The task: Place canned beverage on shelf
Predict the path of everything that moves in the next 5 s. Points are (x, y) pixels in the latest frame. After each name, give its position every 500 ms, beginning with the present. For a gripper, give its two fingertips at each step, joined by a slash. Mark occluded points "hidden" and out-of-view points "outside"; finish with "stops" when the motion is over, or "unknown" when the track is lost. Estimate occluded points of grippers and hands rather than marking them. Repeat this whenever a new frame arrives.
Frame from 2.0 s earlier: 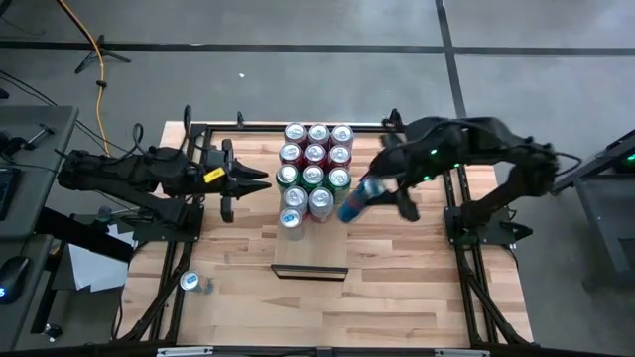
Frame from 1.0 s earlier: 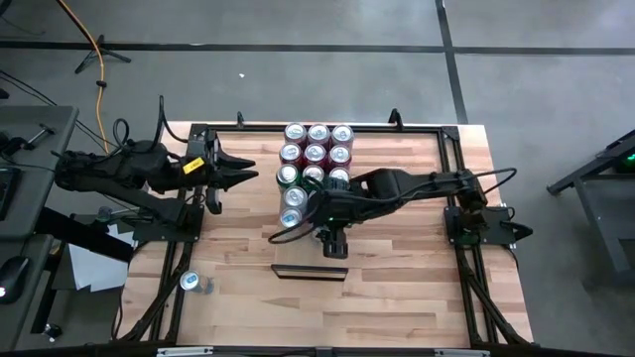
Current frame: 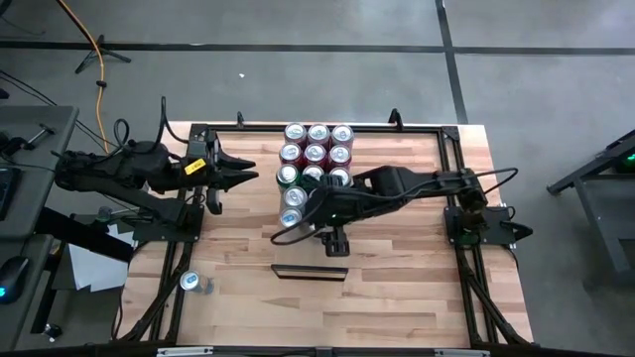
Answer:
robot's left gripper: (257, 165)/(257, 168) (257, 165)/(257, 168) (257, 165)/(258, 169) (257, 166)/(258, 169) (257, 166)/(258, 169) (253, 175)/(253, 177) (253, 176)/(253, 177) (251, 175)/(249, 190) (251, 172)/(249, 193) (197, 236)/(206, 253) (169, 276)/(188, 287)
robot's right gripper: (315, 235)/(314, 212) (342, 232)/(342, 222) (335, 246)/(335, 245) (325, 238)/(325, 238) (320, 236)/(320, 236) (346, 206)/(346, 206) (345, 193)/(345, 193) (345, 191)/(345, 191) (345, 190)/(345, 190) (348, 186)/(348, 186) (351, 186)/(351, 186)

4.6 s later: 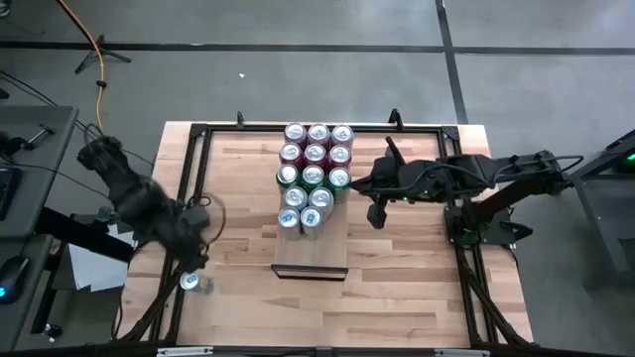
slim blue and silver can: (196, 284) hidden hidden hidden hidden (198, 287) (222, 246) (261, 212) (305, 202) (320, 209) (321, 209)
robot's left gripper: (188, 244)/(200, 260) (169, 279)/(189, 289) (177, 274)/(196, 284) (179, 274)/(198, 285) (184, 276)/(200, 287) (182, 279)/(190, 285) (207, 238)/(209, 241) (237, 198)/(235, 211) (294, 192)/(290, 207) (312, 194)/(307, 208) (314, 193)/(310, 207)
robot's right gripper: (350, 185)/(350, 185) (351, 185)/(351, 185) (352, 184)/(352, 184) (352, 184)/(352, 184) (352, 183)/(352, 183) (352, 183)/(352, 183) (345, 194)/(345, 194) (335, 193)/(332, 183) (338, 202)/(331, 179) (330, 217)/(324, 190) (324, 232)/(317, 207)

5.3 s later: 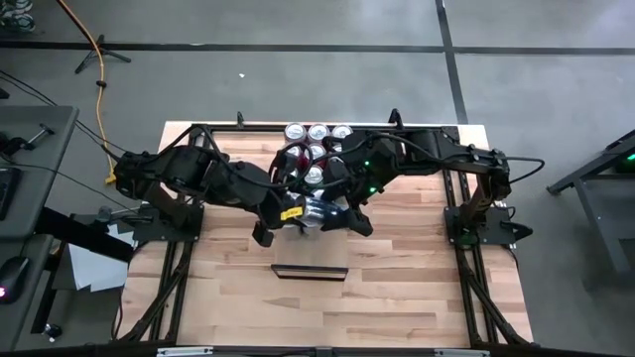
slim blue and silver can: (321, 213) (323, 214) (349, 206) (375, 218) (369, 227) (350, 225) (337, 222) (333, 222) (335, 225) stops
robot's left gripper: (314, 193)/(310, 208) (315, 190)/(309, 210) (301, 183)/(294, 211) (252, 154)/(256, 182) (249, 160)/(254, 180) (245, 153)/(252, 171) stops
robot's right gripper: (323, 231)/(317, 211) (322, 229)/(318, 215) (334, 225)/(329, 211) (385, 227)/(383, 212) (362, 240)/(359, 228) (341, 230)/(343, 215) (329, 230)/(332, 217) (327, 234)/(332, 216) (327, 235)/(332, 216) (321, 237)/(326, 216) (315, 237)/(320, 215)

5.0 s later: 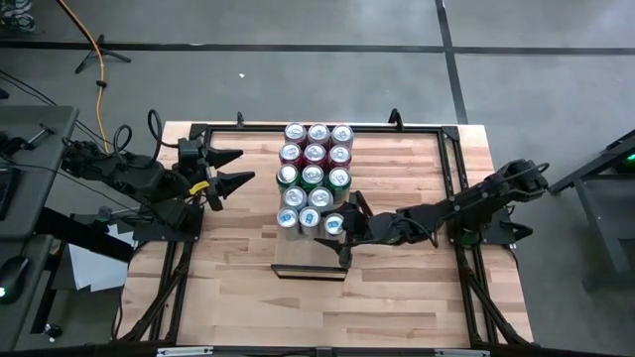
robot's left gripper: (244, 152)/(252, 169) (244, 153)/(252, 170) (244, 153)/(252, 170) (244, 152)/(252, 171) (248, 168)/(252, 178) (251, 188)/(251, 188) (239, 180)/(239, 180) (238, 178)/(238, 178) (238, 175)/(238, 175) (237, 174)/(237, 174) (234, 171)/(234, 171)
robot's right gripper: (315, 237)/(320, 215) (322, 230)/(326, 207) (339, 216)/(343, 192) (353, 253)/(352, 231) (347, 260)/(347, 258) (347, 260)/(347, 260) (339, 239)/(339, 239) (337, 233)/(337, 233) (348, 223)/(348, 223) stops

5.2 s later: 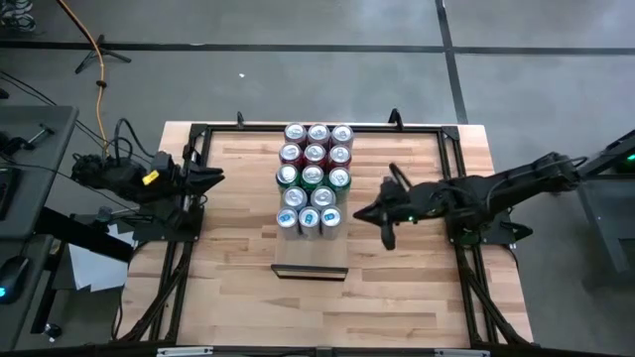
robot's left gripper: (225, 172)/(225, 172) (240, 186)/(240, 186) (242, 188)/(242, 188) (249, 194)/(249, 194) (250, 195)/(250, 195) (250, 195)/(250, 195) (250, 195)/(249, 195) (249, 195)/(249, 195) (251, 204)/(251, 204) stops
robot's right gripper: (353, 217)/(353, 217) (357, 200)/(357, 200) (358, 209)/(358, 209) (374, 221)/(374, 221) (384, 206)/(384, 206) (394, 206)/(394, 206) (393, 200)/(393, 200) stops

